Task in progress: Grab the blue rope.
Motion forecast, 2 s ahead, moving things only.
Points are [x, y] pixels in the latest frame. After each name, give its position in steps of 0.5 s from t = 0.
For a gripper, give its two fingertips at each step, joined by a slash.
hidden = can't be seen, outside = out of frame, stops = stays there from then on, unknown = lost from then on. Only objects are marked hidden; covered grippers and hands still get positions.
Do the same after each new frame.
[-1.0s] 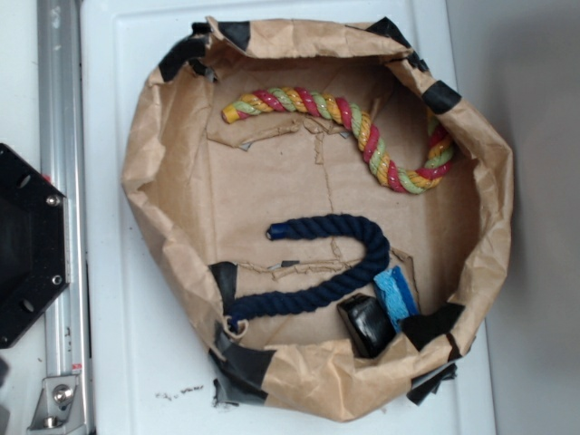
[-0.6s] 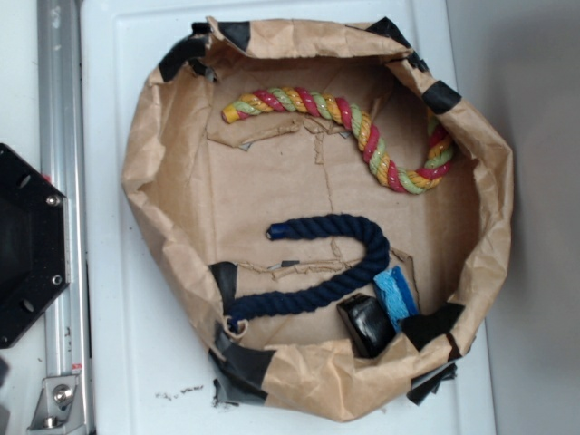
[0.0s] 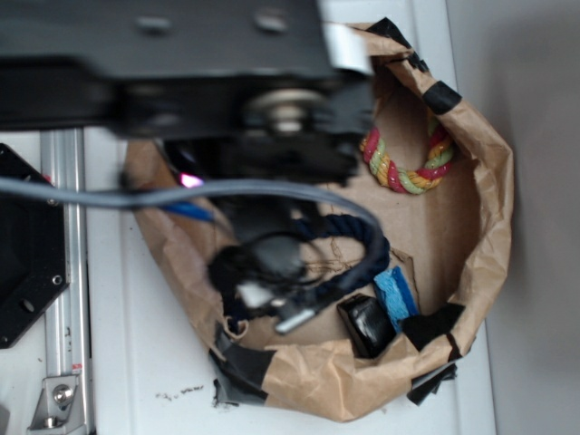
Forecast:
dark blue rope: [319, 270] hidden [319, 270] [320, 239] [322, 208]
black robot gripper: [243, 181]/[265, 254] [271, 258]/[295, 313] [279, 292]/[286, 314] [267, 233]/[275, 256] [256, 174]/[263, 198]

